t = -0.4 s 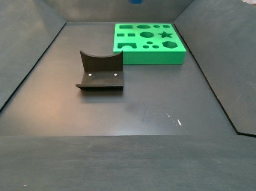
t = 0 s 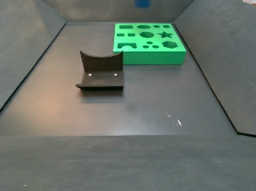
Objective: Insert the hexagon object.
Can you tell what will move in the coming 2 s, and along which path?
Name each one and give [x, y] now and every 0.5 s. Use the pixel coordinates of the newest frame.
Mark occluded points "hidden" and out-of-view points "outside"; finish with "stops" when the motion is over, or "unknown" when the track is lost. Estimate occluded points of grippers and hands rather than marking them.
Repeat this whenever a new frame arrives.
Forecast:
blue hexagonal peg: [142, 4] [160, 10] [176, 18] [177, 21] [176, 22]

